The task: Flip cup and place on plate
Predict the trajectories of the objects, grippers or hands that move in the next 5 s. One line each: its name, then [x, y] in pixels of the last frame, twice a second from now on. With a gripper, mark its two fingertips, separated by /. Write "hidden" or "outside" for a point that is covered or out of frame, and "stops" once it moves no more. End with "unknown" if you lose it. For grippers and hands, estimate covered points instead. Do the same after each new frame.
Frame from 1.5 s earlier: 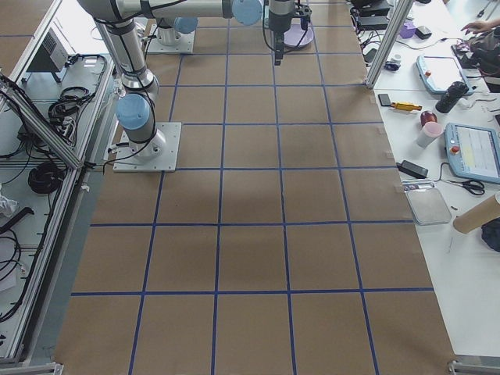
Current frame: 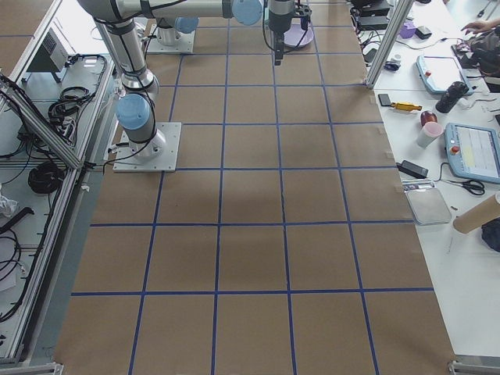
right gripper: outside outside outside outside outside outside [290, 21]/[301, 23] [289, 23]/[302, 25] [288, 23]/[302, 25] [288, 10]/[302, 12] outside

